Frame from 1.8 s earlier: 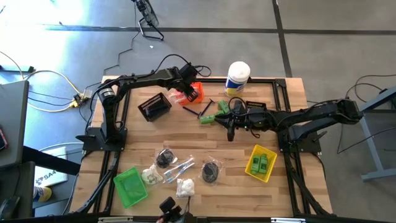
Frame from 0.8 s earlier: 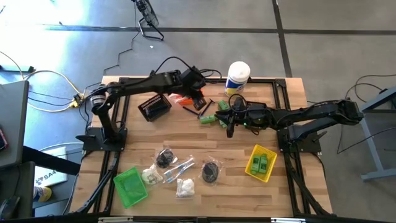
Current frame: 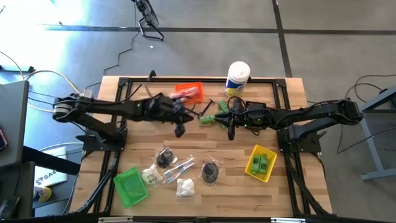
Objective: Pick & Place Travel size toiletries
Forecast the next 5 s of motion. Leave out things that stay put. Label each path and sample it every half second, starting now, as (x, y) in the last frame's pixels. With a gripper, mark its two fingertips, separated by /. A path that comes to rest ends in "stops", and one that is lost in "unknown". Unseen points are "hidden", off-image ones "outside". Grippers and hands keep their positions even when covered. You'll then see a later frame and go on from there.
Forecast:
robot's left gripper: (194, 119)/(194, 119) (192, 133)/(192, 133) (192, 137)/(192, 137) (188, 146)/(188, 146) (178, 138)/(178, 138) (177, 137)/(177, 137) (177, 137)/(177, 137) (176, 138)/(176, 138) (176, 138)/(176, 138) (170, 135)/(170, 135) (169, 135)/(169, 135)
robot's right gripper: (214, 119)/(215, 116) (214, 119)/(215, 117) (214, 124)/(214, 122) (215, 126)/(215, 124) (214, 123)/(214, 123) (209, 125)/(210, 125) (218, 119)/(218, 119) (218, 119)/(218, 119) (218, 119)/(218, 119) stops

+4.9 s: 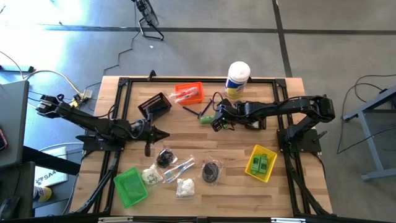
robot's right gripper: (219, 116)/(219, 116) (219, 115)/(219, 115) (219, 115)/(223, 113) (218, 123)/(225, 119) (217, 124)/(224, 120) (217, 123)/(224, 120) (218, 123)/(224, 120) (218, 123)/(224, 121) (218, 124)/(223, 121) (219, 124)/(225, 121) (219, 120)/(225, 117)

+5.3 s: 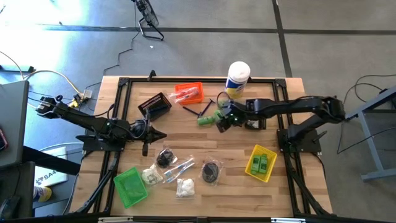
small green bottle: (222, 118) (236, 135) (250, 149) (259, 154) (257, 162) (257, 164) (258, 165) stops
robot's right gripper: (219, 124)/(224, 121) (234, 142)/(238, 138) (252, 157)/(257, 154) (259, 160)/(266, 158) (259, 166)/(266, 164) (259, 167)/(266, 165) (258, 168)/(268, 165) (252, 159)/(259, 156) (221, 144)/(225, 140) (214, 124)/(217, 120) (213, 119)/(216, 114)

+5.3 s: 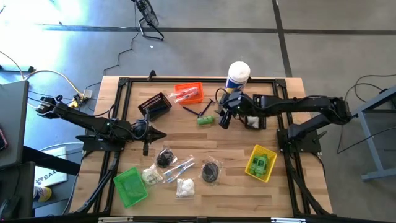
black disc in clear bag: (210, 172) (210, 172) (210, 172) (210, 172) (210, 172) (210, 172) (211, 171) (211, 170) (213, 170) (211, 159) (208, 150)
robot's right gripper: (215, 112)/(218, 106) (211, 116)/(214, 107) (209, 128)/(210, 120) (209, 145)/(210, 136) (214, 160)/(217, 152) (216, 171)/(221, 164) (214, 170)/(220, 163) (216, 165)/(218, 163) (218, 164)/(218, 164) (217, 156)/(217, 156) (215, 146)/(215, 146)

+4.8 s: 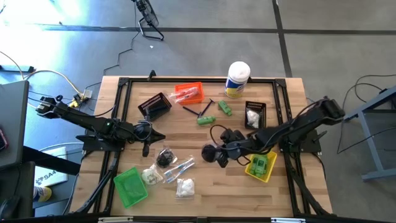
black disc in clear bag: (210, 153) (206, 145) (205, 144) (205, 142) (205, 142) (202, 142) (199, 141) (196, 140) stops
robot's left gripper: (166, 137)/(166, 138) (166, 137)/(166, 138) (166, 138)/(166, 139) (166, 135)/(166, 141) (166, 133)/(166, 144) (168, 128)/(166, 139) (172, 130)/(172, 141) (179, 132)/(179, 143) (188, 134)/(188, 145) (192, 135)/(193, 146) (192, 139)/(192, 145)
robot's right gripper: (216, 150)/(216, 150) (213, 142)/(213, 142) (212, 141)/(212, 141) (212, 140)/(212, 140) (212, 141)/(212, 141) (205, 138)/(205, 138) stops

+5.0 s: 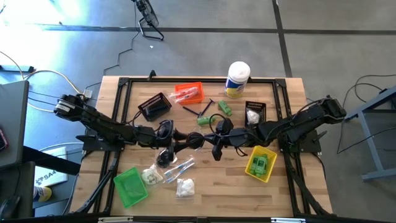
black disc in clear bag: (196, 140) (196, 140) (196, 140) (196, 141) (196, 142) (192, 146) (178, 158) (155, 171) (137, 182) (128, 181) (129, 184)
robot's left gripper: (192, 139)/(192, 145) (192, 141)/(192, 144) (192, 142)/(192, 143) (192, 143)/(192, 144) (191, 144)/(191, 145) (188, 144)/(188, 145) (171, 162)/(172, 163) (148, 175)/(149, 175) (133, 187)/(134, 187) (123, 182)/(124, 183) (125, 184)/(126, 185)
robot's right gripper: (204, 137)/(204, 137) (204, 137)/(204, 137) (204, 137)/(204, 137) (203, 142)/(204, 138) (214, 136)/(217, 127) (230, 117)/(233, 111) (233, 109)/(236, 103) (234, 107)/(237, 102) stops

